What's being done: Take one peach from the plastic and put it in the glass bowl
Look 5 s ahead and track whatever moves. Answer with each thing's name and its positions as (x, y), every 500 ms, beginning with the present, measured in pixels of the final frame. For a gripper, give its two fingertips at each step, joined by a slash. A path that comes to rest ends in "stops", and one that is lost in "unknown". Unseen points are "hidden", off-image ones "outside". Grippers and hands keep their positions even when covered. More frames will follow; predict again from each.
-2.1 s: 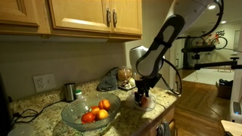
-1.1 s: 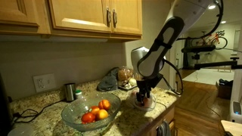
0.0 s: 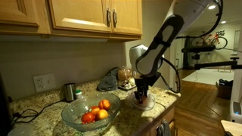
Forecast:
orange-red peach: (142, 99) (140, 96) (139, 91) (138, 89) (138, 87) (137, 85) (137, 85) (138, 88) (141, 94) (142, 100) (142, 102)
gripper: (145, 97)/(141, 102) (143, 94)/(139, 99) (142, 90)/(138, 95) (142, 87)/(139, 92) (141, 85)/(138, 90) (140, 82)/(136, 88) (140, 82)/(136, 88) (142, 86)/(138, 92) (144, 93)/(140, 98) (146, 98)/(142, 103) (146, 98)/(142, 105)

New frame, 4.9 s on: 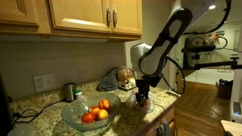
gripper: (146, 99)/(142, 105) (145, 96)/(140, 104) (146, 96)/(141, 103) (146, 96)/(141, 104) (143, 96)/(138, 104) (140, 95)/(135, 102) (140, 95)/(135, 103) (141, 96)/(137, 105) (141, 98)/(137, 106) (142, 97)/(137, 106) (144, 97)/(139, 105)

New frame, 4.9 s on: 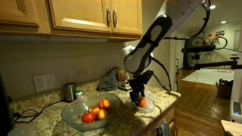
orange-red peach: (141, 102) (141, 102) (141, 102) (142, 102) (141, 102) (140, 101) (138, 100) (136, 97) (133, 93) (129, 90) (124, 86)
gripper: (143, 97)/(138, 105) (145, 97)/(140, 105) (146, 98)/(141, 105) (145, 99)/(142, 105) (145, 99)/(142, 104) (143, 98)/(141, 103) (141, 97)/(138, 102) (139, 93)/(136, 98) (136, 89)/(133, 94) (132, 86)/(129, 91) (127, 82)/(124, 87)

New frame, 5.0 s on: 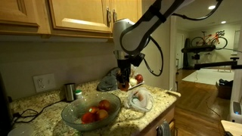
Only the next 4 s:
orange-red peach: (124, 86) (117, 86) (112, 87) (106, 87) (100, 91) (98, 99) (98, 101) (97, 103) (97, 104)
gripper: (127, 82)/(124, 87) (121, 82)/(117, 87) (115, 83)/(112, 88) (109, 83)/(106, 88) (103, 87)/(100, 92) (102, 95)/(99, 100) (102, 95)/(98, 101) (102, 92)/(97, 99) (102, 92)/(97, 99)

